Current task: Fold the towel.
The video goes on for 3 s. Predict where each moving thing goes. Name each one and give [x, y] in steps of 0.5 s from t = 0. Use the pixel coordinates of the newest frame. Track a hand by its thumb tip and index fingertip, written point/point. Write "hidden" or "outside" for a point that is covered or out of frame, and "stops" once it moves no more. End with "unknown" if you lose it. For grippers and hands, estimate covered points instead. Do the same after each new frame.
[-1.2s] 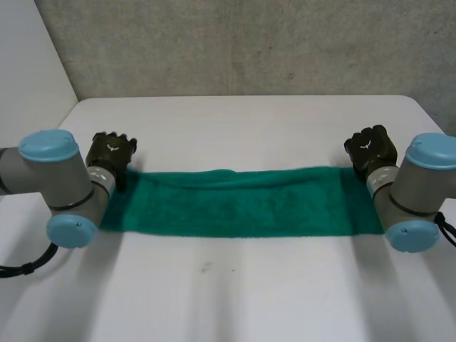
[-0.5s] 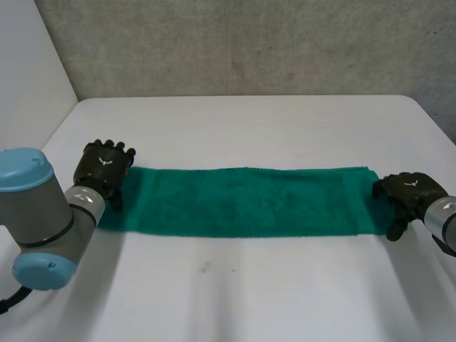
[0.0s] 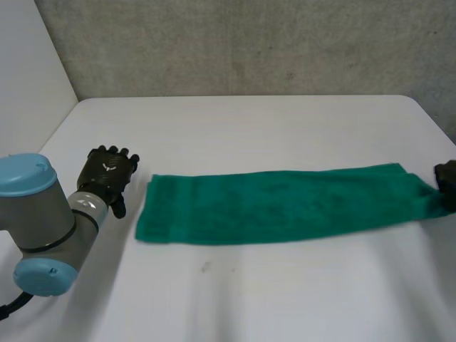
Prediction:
green towel: [287, 205] [264, 208] [243, 209] [244, 209] [234, 213] [216, 216] [217, 217]
left robot hand: [120, 215]/[135, 158] [117, 209]/[132, 150] [150, 210]/[166, 150] [190, 219]/[205, 159] [157, 230]/[170, 166] [158, 218]/[167, 152] [196, 222]/[202, 162]
right robot hand: [449, 208]/[440, 185] [299, 171]/[282, 143] [238, 227]/[221, 199] [313, 238]/[297, 200] [269, 235]/[251, 206] [203, 237]/[182, 203] [243, 226]/[222, 171]

